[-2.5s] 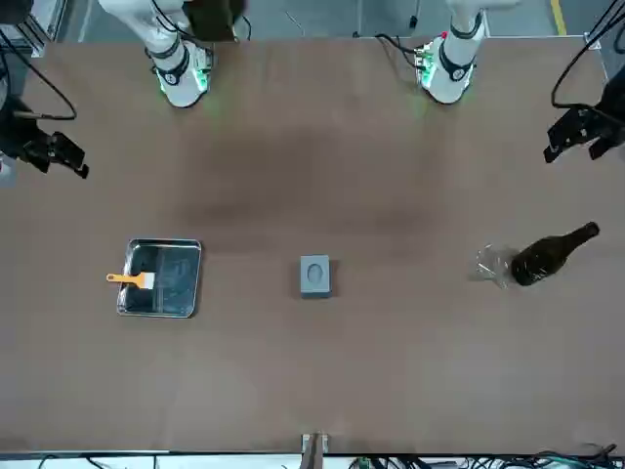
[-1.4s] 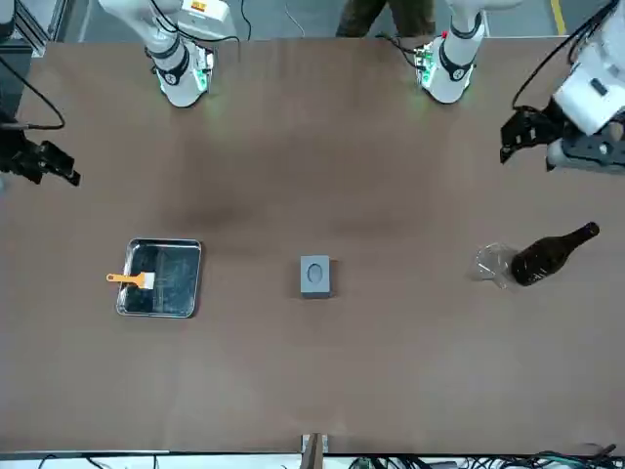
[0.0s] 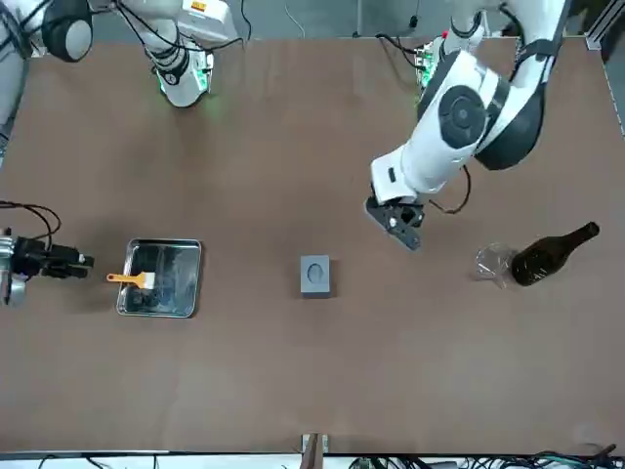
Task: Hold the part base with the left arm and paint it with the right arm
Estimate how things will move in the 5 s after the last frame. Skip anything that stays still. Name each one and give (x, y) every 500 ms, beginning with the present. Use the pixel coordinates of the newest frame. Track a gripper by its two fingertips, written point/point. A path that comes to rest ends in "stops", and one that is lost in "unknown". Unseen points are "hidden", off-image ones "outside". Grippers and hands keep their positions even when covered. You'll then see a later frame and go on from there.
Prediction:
orange-handled paintbrush: (134, 279) (134, 279) (134, 279) (134, 279) (134, 279) (134, 279) (134, 279) (131, 277) (127, 277) (114, 283) (117, 289)
left gripper: (93, 262)/(86, 274) (100, 280)/(95, 287) (110, 278)/(106, 284) (118, 275)/(112, 282) (123, 274)/(116, 280) (123, 272)/(116, 280) (122, 272)/(116, 278) (119, 269)/(115, 275) (113, 268)/(110, 274) (100, 276)/(97, 280) (108, 280)/(106, 286)
right gripper: (377, 215)/(409, 234) (359, 232)/(389, 249) (346, 239)/(373, 257) (334, 252)/(358, 269) (321, 264)/(341, 280) (319, 265)/(337, 281) stops

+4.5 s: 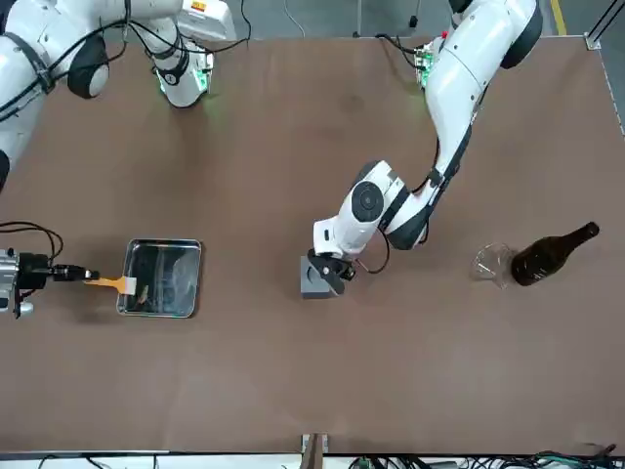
orange-handled paintbrush: (114, 283) (117, 289) (122, 288) (138, 283) (159, 279) (157, 278) (150, 278) (139, 278) (122, 280) (133, 277) (173, 287)
left gripper: (100, 276)/(97, 280) (108, 280)/(106, 286) (120, 276)/(116, 282) (136, 271)/(131, 277) (157, 267)/(152, 274) (155, 267)/(150, 274) (147, 267)/(142, 274) (135, 268)/(131, 275) (118, 268)/(113, 275) (126, 266)/(122, 273) (162, 277)/(159, 284)

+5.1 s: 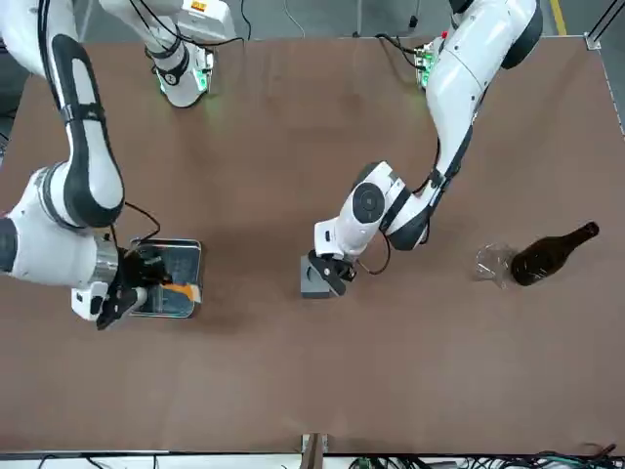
orange-handled paintbrush: (182, 290) (217, 312) (240, 320) (242, 326) (256, 316) (267, 305) (272, 295) (274, 286) (274, 276) (274, 266) (274, 262)
left gripper: (171, 279)/(167, 286) (204, 299)/(200, 305) (226, 308)/(221, 314) (230, 318)/(228, 322) (242, 309)/(240, 313) (253, 299)/(252, 304) (260, 291)/(259, 296) (262, 282)/(262, 287) (263, 273)/(263, 279) (264, 263)/(264, 269) (262, 260)/(262, 266)

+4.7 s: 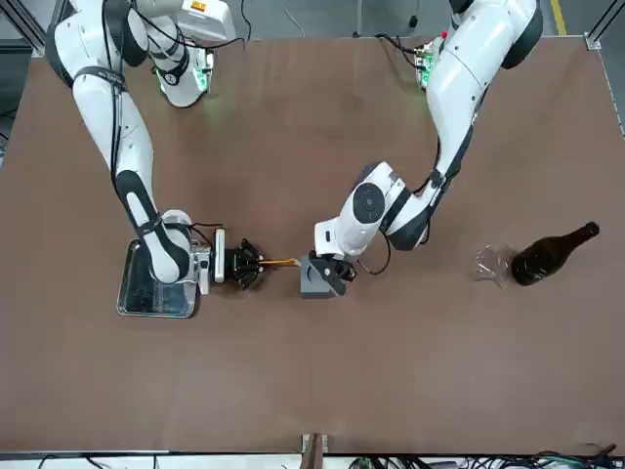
orange-handled paintbrush: (274, 262) (274, 262) (274, 270) (275, 281) (276, 293) (265, 307) (229, 313) (182, 297) (144, 276) (133, 269) (129, 271)
left gripper: (264, 260)/(264, 266) (262, 260)/(262, 266) (262, 267)/(261, 273) (264, 277)/(263, 283) (263, 288)/(262, 294) (249, 301)/(247, 307) (212, 306)/(209, 312) (159, 289)/(156, 295) (121, 265)/(117, 273) (117, 259)/(112, 265) (115, 262)/(110, 268)

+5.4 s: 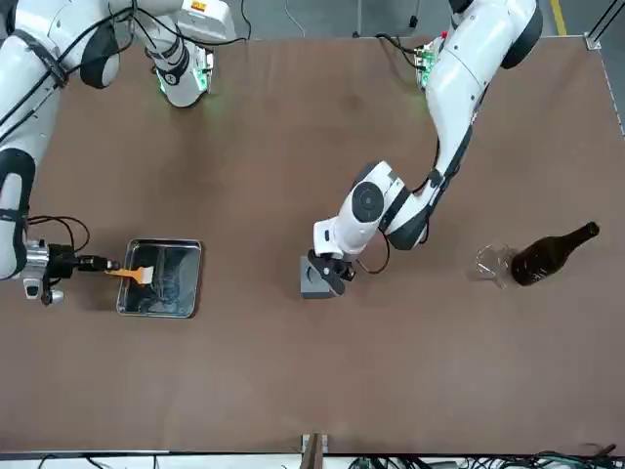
left gripper: (120, 266)/(114, 272) (117, 269)/(110, 275) (118, 270)/(110, 276) (119, 270)/(111, 276) (118, 271)/(109, 277) (114, 269)/(104, 277) (103, 266)/(91, 274) (93, 263)/(78, 272) (83, 238)/(58, 245) (74, 209)/(37, 212) (68, 167)/(25, 168)
right gripper: (318, 266)/(335, 281) (318, 266)/(335, 281) (318, 266)/(335, 281) (318, 266)/(335, 281) (318, 266)/(335, 281) (318, 266)/(335, 281) (318, 266)/(335, 281) (318, 266)/(335, 281) (333, 262)/(354, 278) (351, 256)/(379, 274) (408, 240)/(443, 257)

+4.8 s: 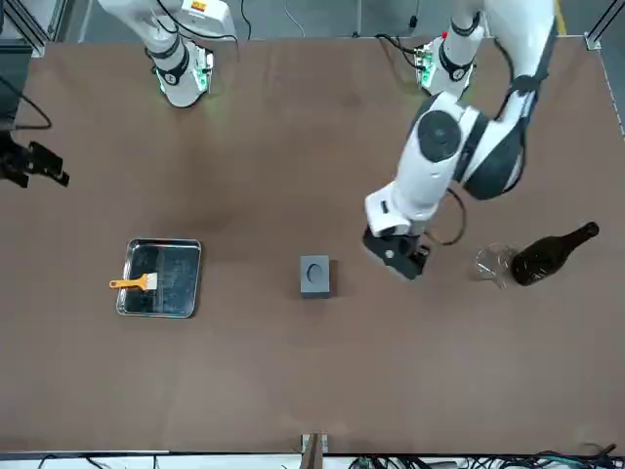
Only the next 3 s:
left gripper: (67, 185)/(25, 187) (69, 140)/(25, 141) (68, 132)/(24, 132) stops
right gripper: (372, 251)/(404, 271) (462, 224)/(501, 237) (520, 180)/(567, 182) (525, 172)/(572, 173) (533, 166)/(582, 167) (539, 158)/(587, 159) (542, 153)/(590, 154)

